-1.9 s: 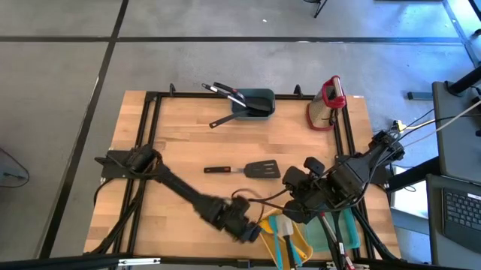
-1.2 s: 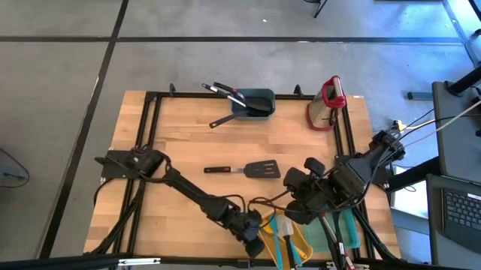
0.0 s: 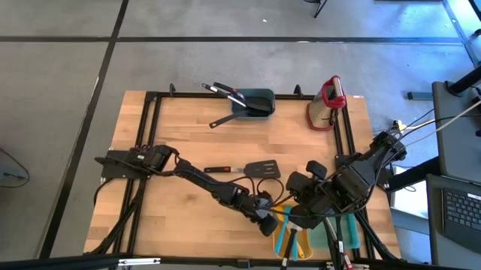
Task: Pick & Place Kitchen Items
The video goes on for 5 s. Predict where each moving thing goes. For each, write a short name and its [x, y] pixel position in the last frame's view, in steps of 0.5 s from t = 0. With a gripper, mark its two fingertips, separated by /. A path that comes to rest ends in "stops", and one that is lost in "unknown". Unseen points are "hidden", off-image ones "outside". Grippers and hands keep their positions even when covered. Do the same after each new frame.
robot's left gripper: [271, 224]/[271, 224] [265, 214]/[265, 214] [258, 205]/[258, 205] [249, 178]/[250, 178] [229, 159]/[229, 159] [227, 158]/[227, 159] [227, 158]/[227, 158] [227, 158]/[227, 158] [223, 158]/[224, 158] [213, 172]/[213, 172] [210, 191]/[210, 191]
robot's right gripper: [292, 194]/[292, 194] [293, 195]/[293, 195] [305, 211]/[305, 211] [305, 257]/[305, 257] outside [302, 267]/[302, 267] [299, 259]/[299, 259] [299, 256]/[299, 256] [292, 251]/[292, 251] [264, 210]/[264, 210] [252, 182]/[252, 182]

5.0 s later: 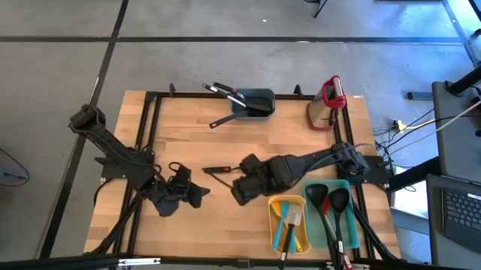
robot's left gripper: [210, 191]/[210, 191] [206, 180]/[206, 180] [204, 168]/[204, 168] [209, 165]/[209, 165] [212, 161]/[212, 161] [210, 162]/[210, 162] [208, 174]/[209, 173] [208, 169]/[210, 166] [207, 168]/[208, 167] [203, 172]/[206, 171] [200, 168]/[203, 167]
robot's right gripper: [252, 182]/[252, 182] [241, 177]/[241, 177] [241, 175]/[241, 175] [265, 166]/[265, 166] [271, 166]/[271, 166] [276, 169]/[276, 169] [279, 171]/[279, 171] [279, 165]/[279, 165] [273, 161]/[273, 161] [271, 170]/[271, 170] [271, 172]/[271, 172]

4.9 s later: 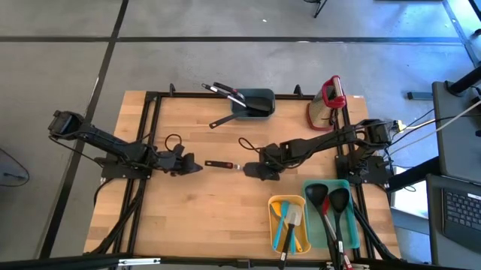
black slotted spatula: [245, 168] [245, 168] [245, 168] [245, 168] [245, 168] [246, 168] [248, 163] [250, 145] [243, 110] [244, 102] [242, 100]
robot's left gripper: [200, 171]/[203, 170] [202, 162]/[205, 161] [205, 162]/[208, 161] [213, 164]/[215, 162] [220, 166]/[222, 165] [225, 165]/[227, 163] [227, 163]/[228, 162] [224, 147]/[225, 146] [221, 114]/[222, 113] [218, 96]/[219, 95] [224, 100]/[226, 99]
robot's right gripper: [271, 172]/[271, 172] [270, 171]/[270, 171] [270, 171]/[270, 171] [270, 171]/[270, 171] [270, 171]/[270, 171] [271, 170]/[271, 170] [266, 167]/[267, 166] [252, 132]/[256, 128] [256, 127]/[262, 121] [257, 121]/[264, 115] [258, 119]/[265, 113]

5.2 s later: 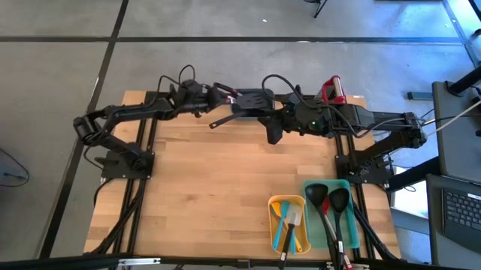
robot's left gripper: [222, 103]/[224, 102] [223, 105]/[225, 104] [226, 108]/[228, 106] [225, 109]/[229, 107] [219, 111]/[225, 107] [209, 105]/[217, 102] [199, 94]/[206, 91] [202, 96]/[206, 95] [213, 124]/[215, 126] [218, 143]/[219, 145] [219, 149]/[219, 149]
robot's right gripper: [258, 119]/[265, 113] [258, 120]/[265, 114] [258, 120]/[265, 114] [258, 120]/[265, 114] [258, 120]/[265, 114] [258, 119]/[265, 114] [259, 118]/[266, 113] [257, 130]/[262, 123] [260, 147]/[263, 140] [255, 158]/[256, 153] [256, 160]/[256, 160]

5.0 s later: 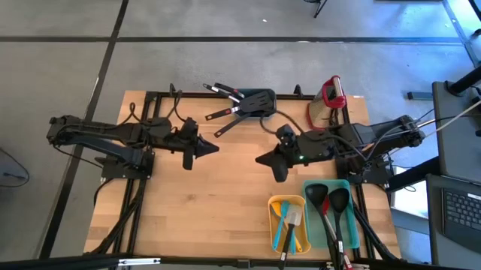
robot's left gripper: [219, 149]/[219, 149] [220, 149]/[220, 149] [226, 148]/[226, 148] [238, 149]/[238, 150] [240, 144]/[240, 144] [240, 135]/[240, 135] [239, 129]/[239, 129] [237, 125]/[237, 125] [208, 121]/[208, 121] [186, 129]/[186, 129] [182, 132]/[182, 132]
robot's right gripper: [256, 160]/[256, 160] [253, 159]/[253, 159] [255, 162]/[255, 162] [268, 162]/[268, 162] [287, 148]/[287, 148] [296, 143]/[296, 143] [300, 141]/[300, 141] [299, 143]/[299, 142] stops

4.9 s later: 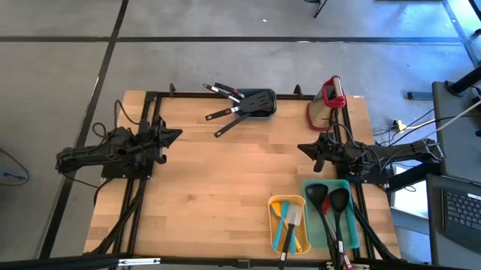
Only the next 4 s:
robot's left gripper: [183, 132]/[183, 132] [188, 140]/[188, 140] [191, 142]/[191, 142] stops

